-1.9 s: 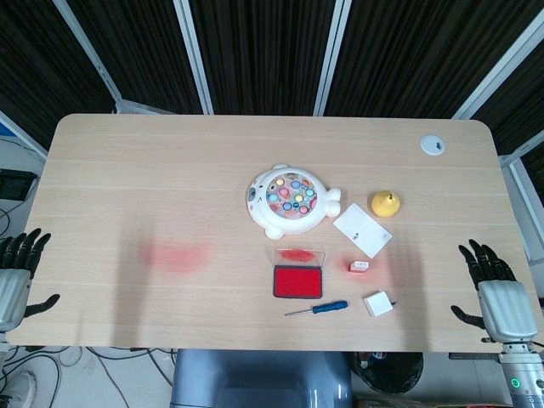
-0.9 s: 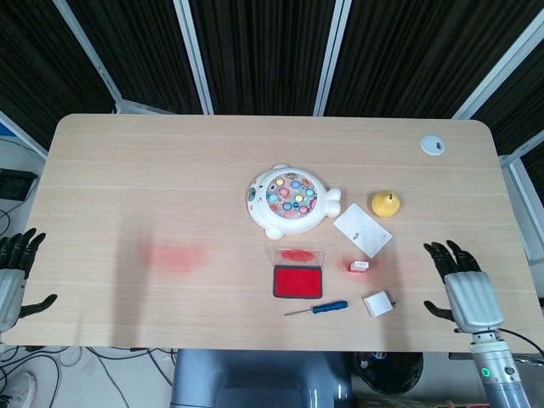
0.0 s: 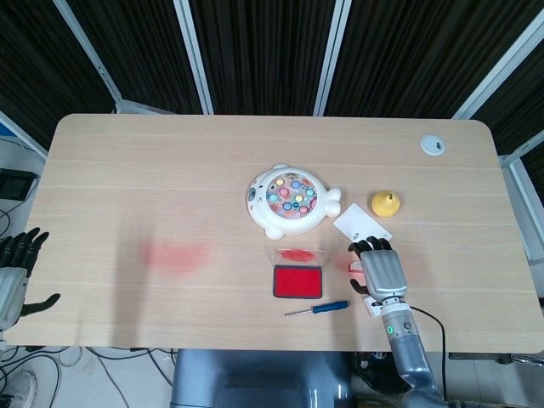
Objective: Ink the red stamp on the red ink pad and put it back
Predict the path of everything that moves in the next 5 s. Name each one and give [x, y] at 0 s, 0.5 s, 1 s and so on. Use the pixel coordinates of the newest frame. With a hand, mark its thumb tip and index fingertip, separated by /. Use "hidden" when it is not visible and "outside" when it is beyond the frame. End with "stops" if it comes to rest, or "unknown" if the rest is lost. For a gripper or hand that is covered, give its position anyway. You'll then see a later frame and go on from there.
red and white stamp: [359, 267] [359, 267] [359, 267] [359, 267] [360, 269] [359, 270] [359, 270] [357, 269] [349, 270] [324, 282] [306, 286]
right robot hand: [351, 280]/[348, 248] [351, 275]/[350, 251] [354, 275]/[353, 258] [358, 274]/[358, 260] [361, 274]/[360, 262] [360, 275]/[359, 263] [358, 275]/[357, 263] [355, 273]/[354, 262] [347, 275]/[346, 265] [322, 287]/[321, 276] [304, 291]/[303, 280]

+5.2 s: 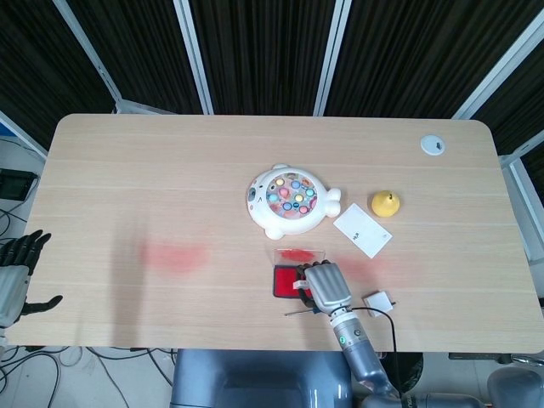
red and white stamp: [303, 285] [299, 283] [298, 282] [298, 280] [296, 280] [296, 281] [297, 281] [297, 282] [313, 271] [346, 265] [359, 265]
right robot hand: [301, 290]/[300, 279] [297, 287]/[296, 277] [295, 287]/[295, 276] [295, 285]/[295, 275] [293, 285]/[293, 275] [293, 285]/[293, 275] [293, 286]/[293, 275] [293, 286]/[293, 276] [310, 276]/[310, 266] [344, 269]/[344, 259] [356, 269]/[358, 259]

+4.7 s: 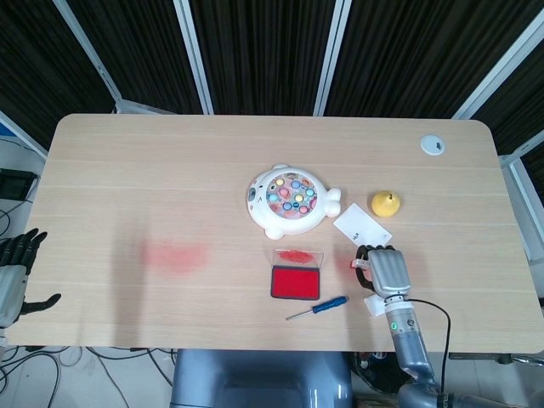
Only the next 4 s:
right robot hand: [358, 269]/[359, 258] [355, 269]/[357, 259] [356, 270]/[357, 260] [357, 271]/[358, 261] [357, 272]/[358, 262] [358, 273]/[359, 263] [358, 274]/[359, 263] [358, 278]/[358, 261] [359, 282]/[357, 251]

